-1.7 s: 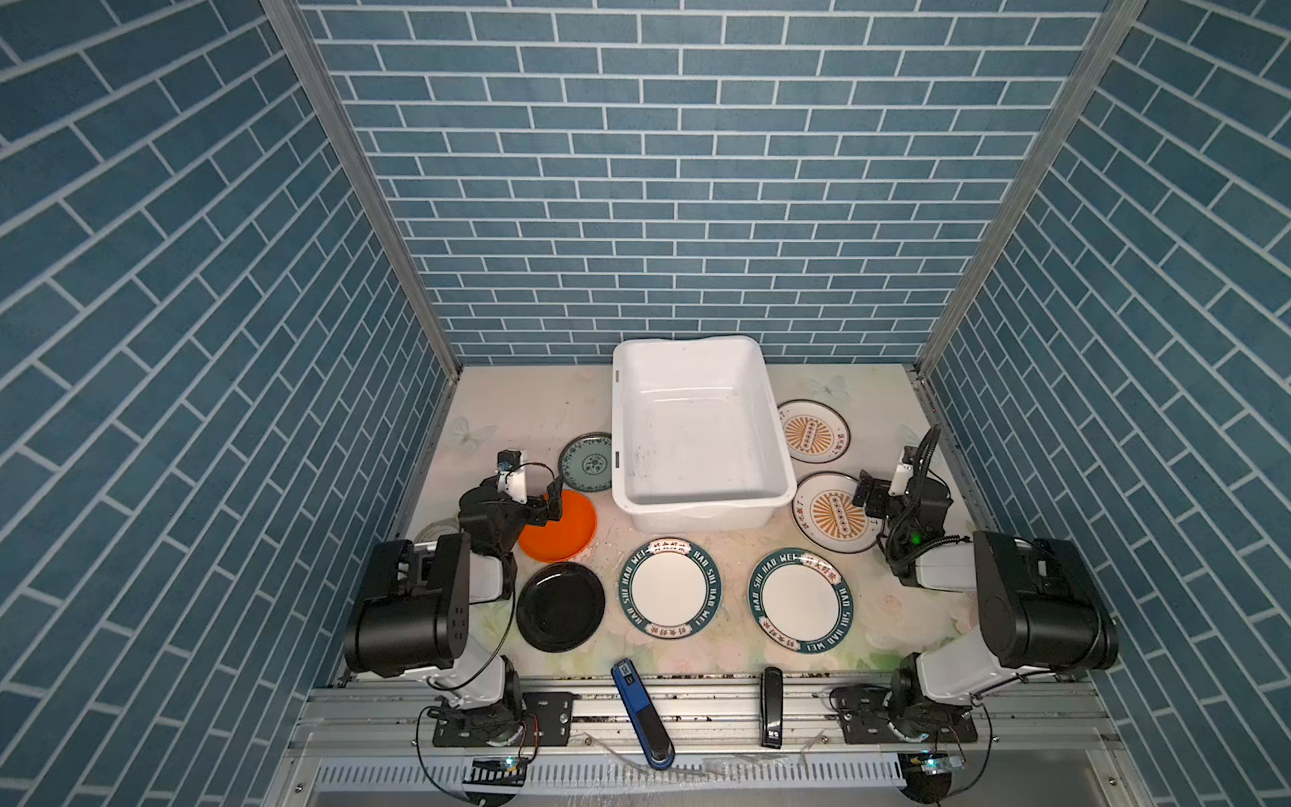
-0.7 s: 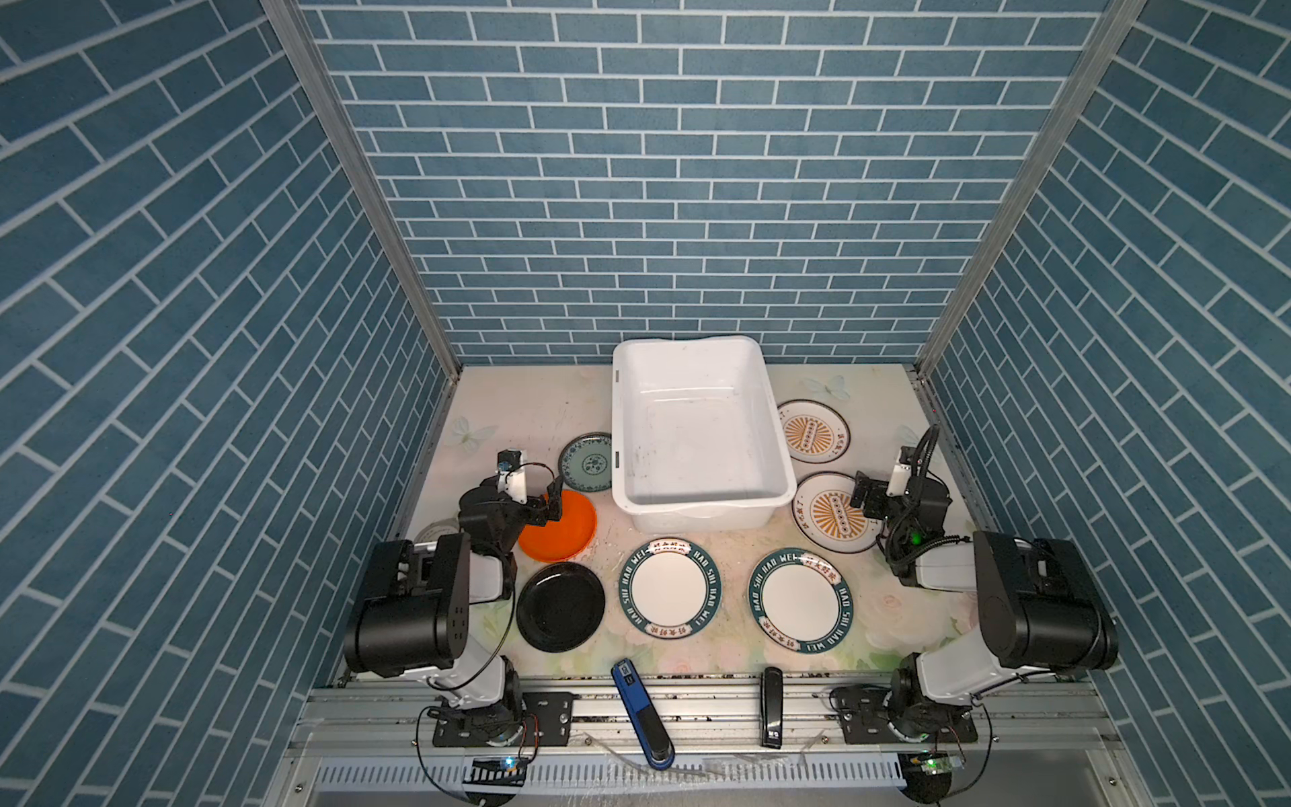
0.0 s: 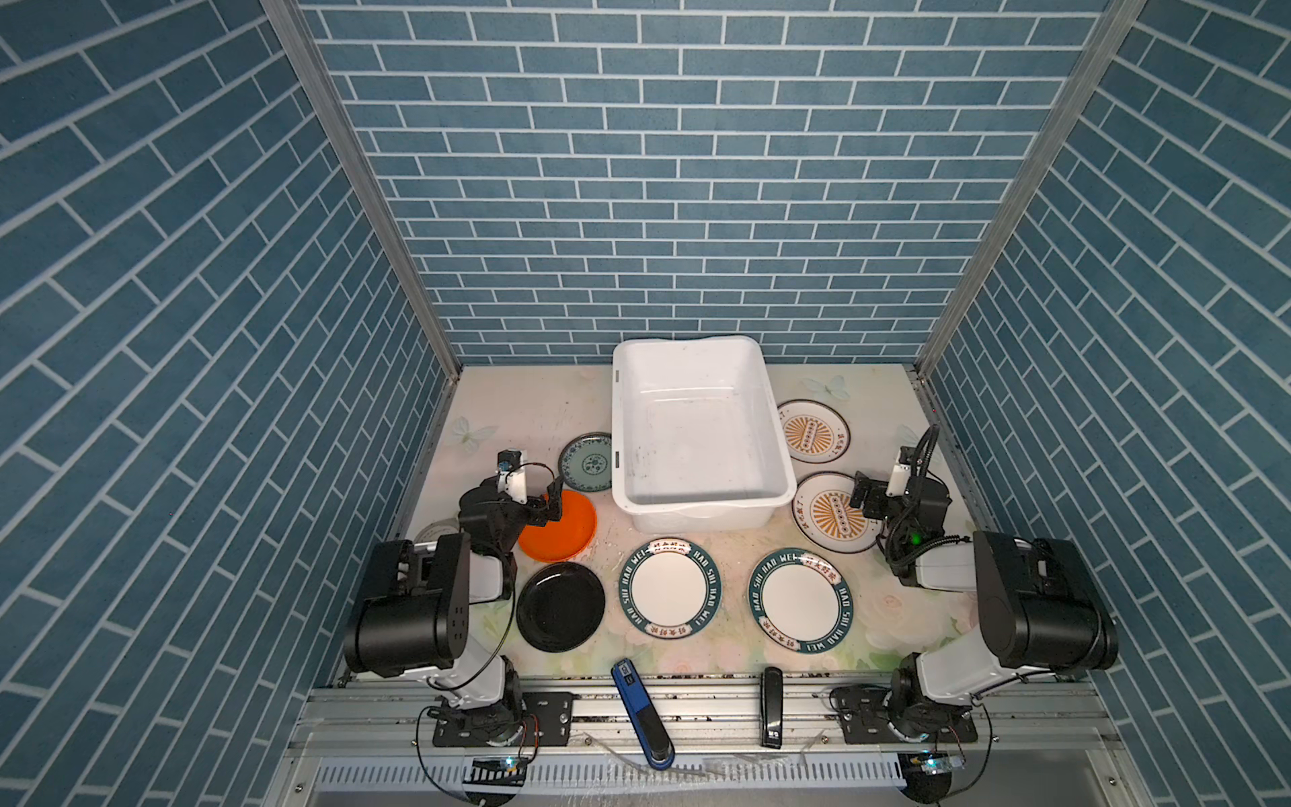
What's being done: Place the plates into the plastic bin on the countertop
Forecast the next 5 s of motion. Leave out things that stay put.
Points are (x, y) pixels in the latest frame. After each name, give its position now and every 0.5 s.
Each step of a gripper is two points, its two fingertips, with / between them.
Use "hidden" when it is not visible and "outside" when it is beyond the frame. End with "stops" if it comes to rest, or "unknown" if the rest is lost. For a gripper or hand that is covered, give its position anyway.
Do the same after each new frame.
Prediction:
robot's left gripper: (515, 472)/(562, 478) (515, 472)/(562, 478) (515, 472)/(562, 478) (524, 469)/(570, 477) (515, 464)/(563, 470) (506, 439)/(556, 446) (512, 426)/(562, 436) (561, 422)/(603, 444) (568, 423)/(609, 444) (575, 424)/(615, 440) (586, 423)/(624, 436)
robot's right gripper: (858, 475)/(906, 482) (858, 475)/(906, 482) (858, 475)/(906, 482) (859, 475)/(907, 482) (868, 474)/(917, 483) (895, 434)/(946, 454) (869, 423)/(900, 443) (859, 433)/(884, 452) (847, 455)/(865, 474) (854, 429)/(868, 447) (847, 431)/(858, 446)

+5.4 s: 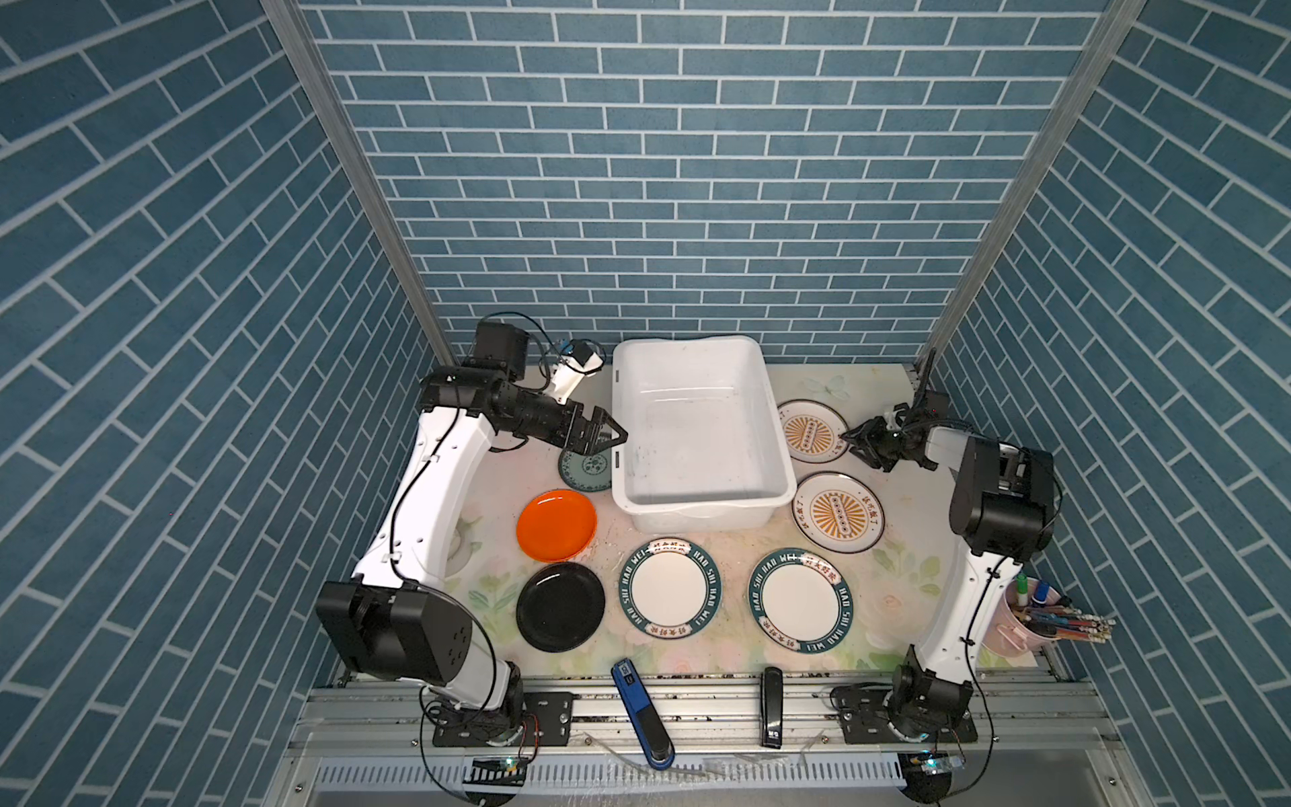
white plate with orange sunburst: (811, 430) (809, 430) (807, 430) (807, 423) (815, 414) (828, 395) (836, 379) (823, 358) (744, 344) (684, 376) (675, 387)
robot's right gripper: (842, 437)/(850, 449) (834, 434)/(840, 443) (835, 438)/(838, 443) (836, 435)/(837, 436) (848, 426)/(848, 427) (866, 407)/(867, 408) (879, 391)/(880, 392) (866, 370)/(867, 371) (782, 346)/(783, 347) (715, 375)/(716, 375) (708, 385)/(710, 386)

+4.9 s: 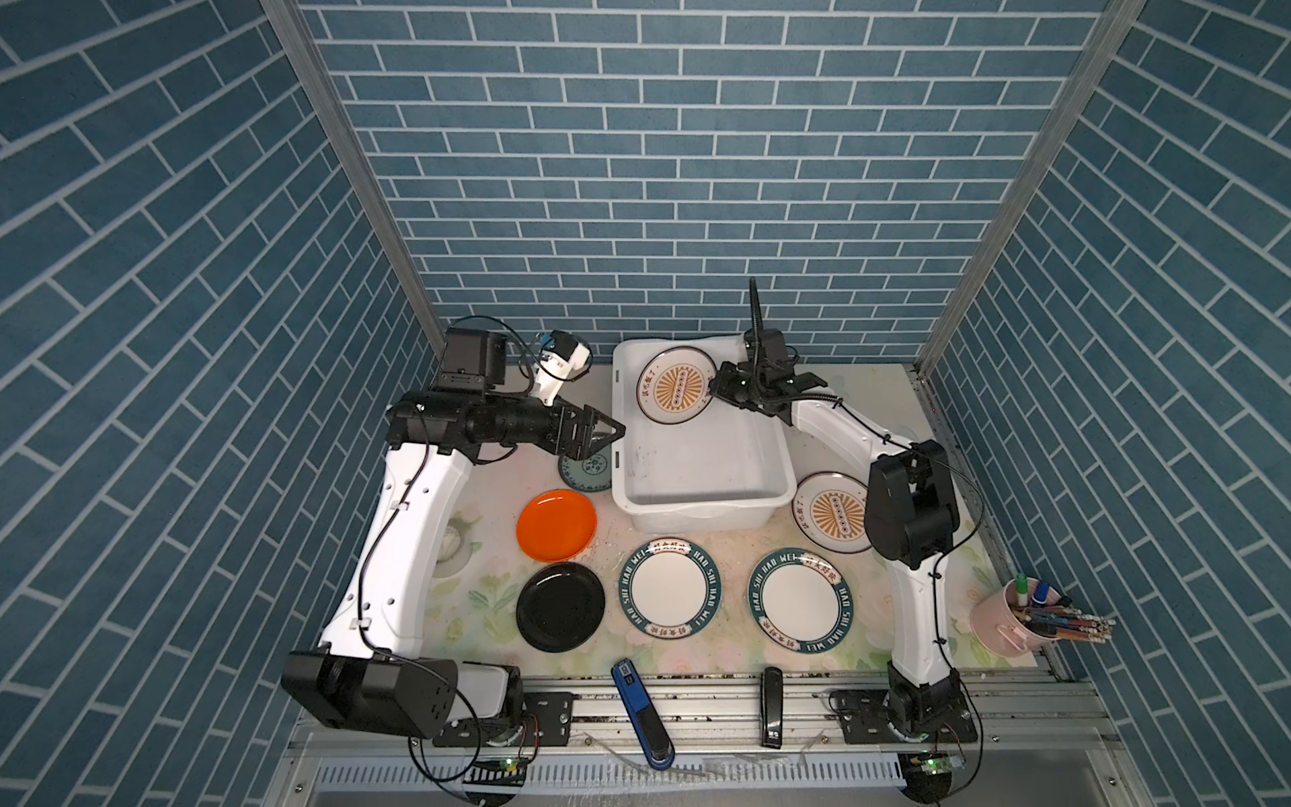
white plate with orange sunburst: (676, 385) (674, 395) (672, 406) stops
robot's right gripper: (709, 384)/(711, 384) (705, 395)/(706, 396) (702, 404)/(703, 405) (701, 406)/(702, 406) (700, 407)/(702, 408) (699, 406)/(702, 408) (700, 412)/(705, 415) (702, 415)/(709, 419) (704, 416)/(712, 420) (700, 395)/(709, 400) (715, 368)/(726, 372)

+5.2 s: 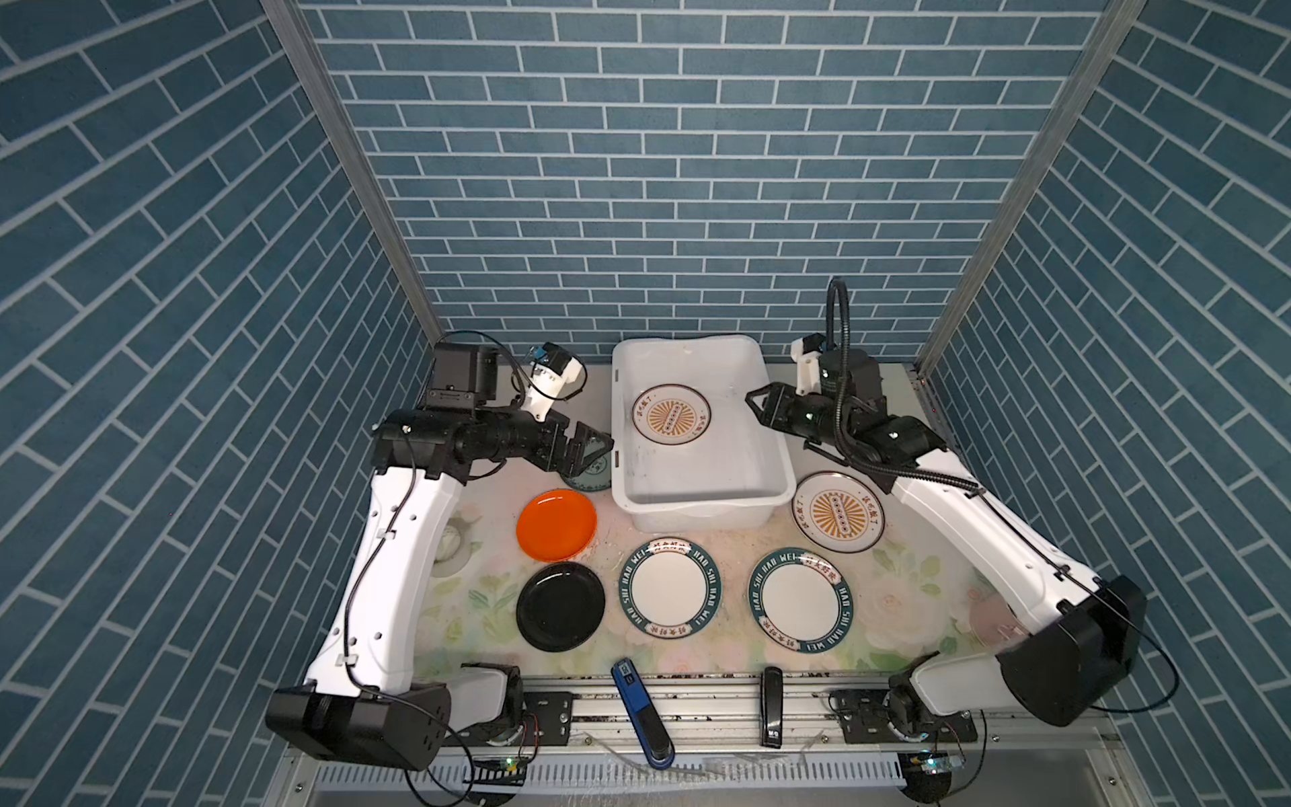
robot's left gripper: (569, 423)/(611, 444) (572, 429)/(613, 452) (591, 420)/(626, 438) (603, 421)/(636, 436) (607, 414)/(640, 428) (613, 417)/(644, 430) stops
robot's right gripper: (748, 395)/(763, 400) (827, 471)/(849, 485) (859, 520)/(881, 541) (860, 546)/(879, 569) (859, 548)/(872, 569) (857, 539)/(865, 557) (856, 526)/(860, 541) stops

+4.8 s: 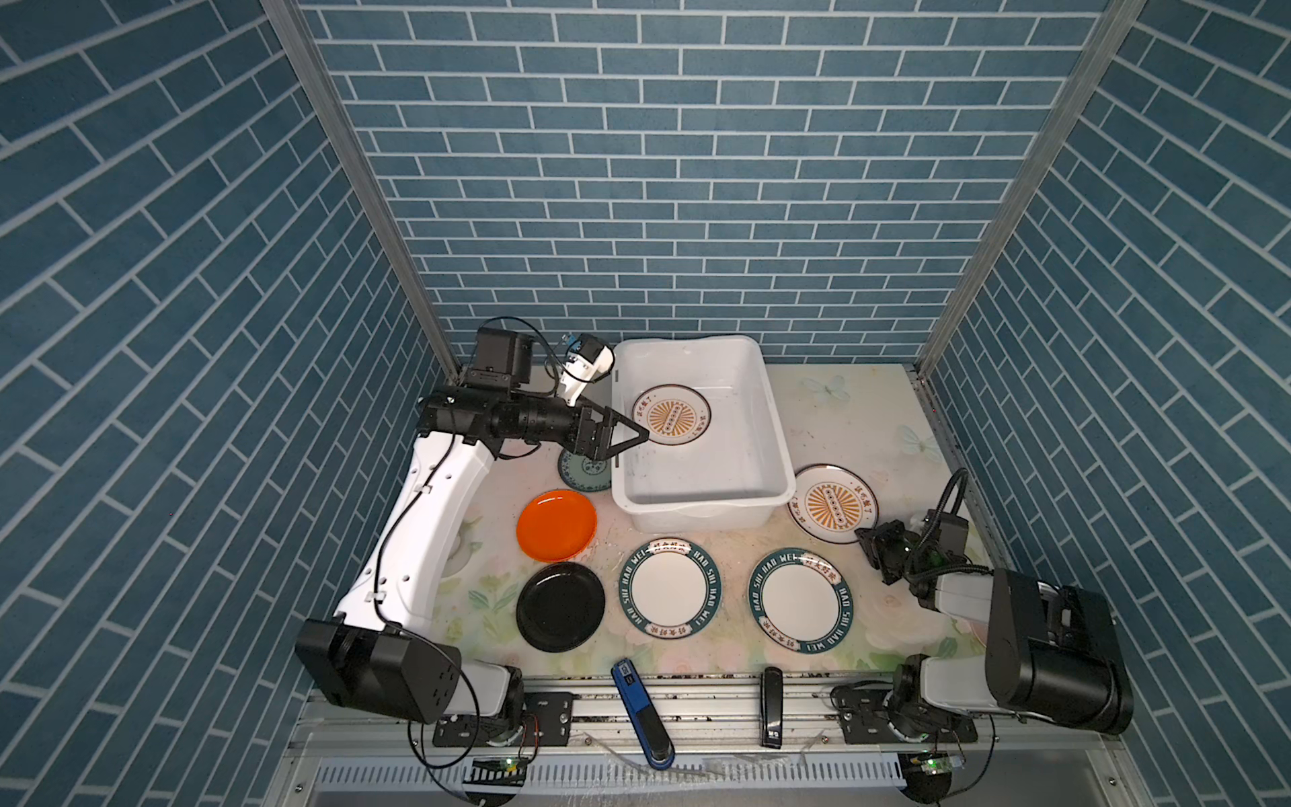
white plate with orange sunburst: (833, 504) (835, 500) (847, 488) (864, 478) (875, 471) (884, 452) (868, 412) (799, 381) (721, 376) (696, 387) (681, 393)
robot's right gripper: (857, 533)/(858, 536) (860, 528)/(861, 530) (874, 514)/(875, 516) (898, 500)/(899, 502) (909, 497)/(910, 499) (920, 475)/(922, 476) (909, 435)/(910, 437) (837, 388)/(838, 390) (750, 383)/(752, 383) (720, 396)/(722, 396) (710, 396)/(711, 397)

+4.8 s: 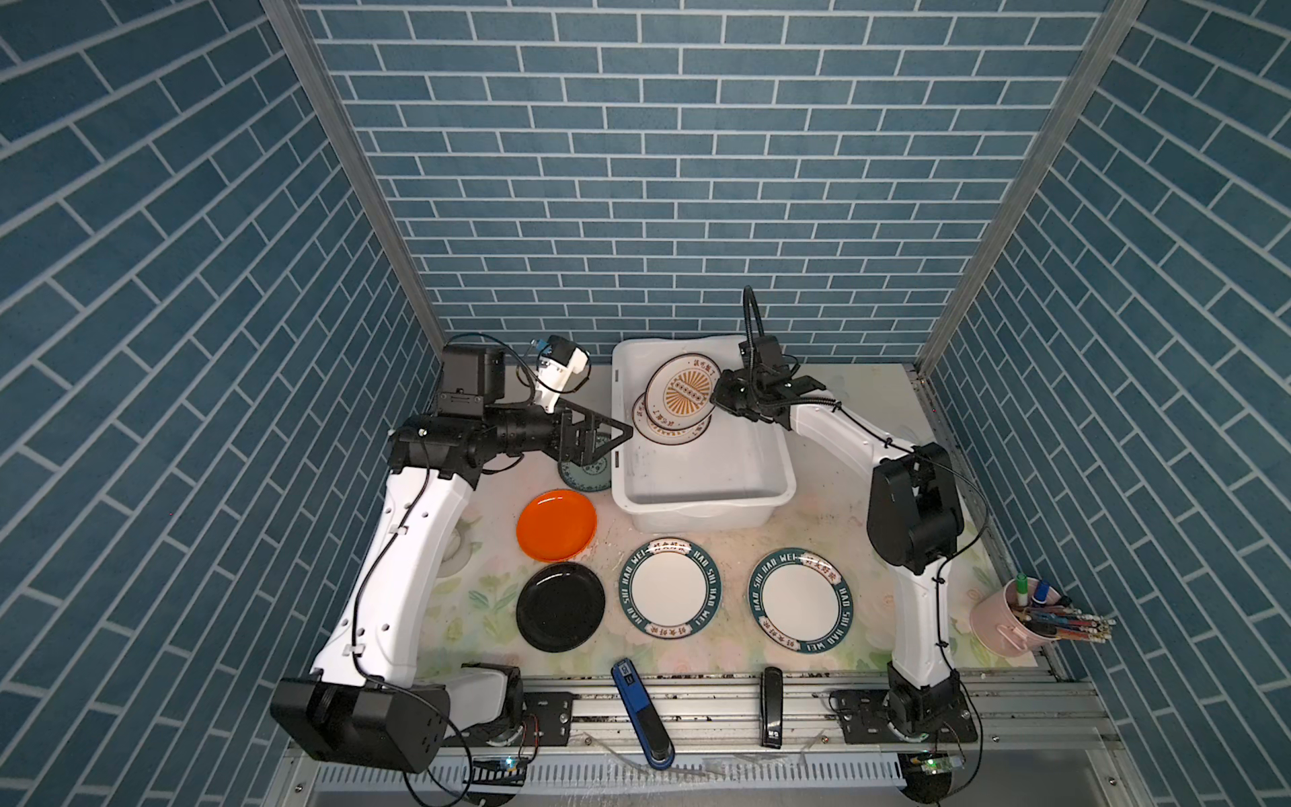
robot's right gripper: (713, 395)/(714, 395) (706, 400)/(707, 401) (701, 409)/(702, 410) (700, 411)/(701, 412) (699, 410)/(701, 411) (697, 408)/(701, 412) (698, 415)/(704, 420) (697, 416)/(705, 423) (697, 417)/(707, 425) (695, 414)/(706, 422) (696, 390)/(708, 397)

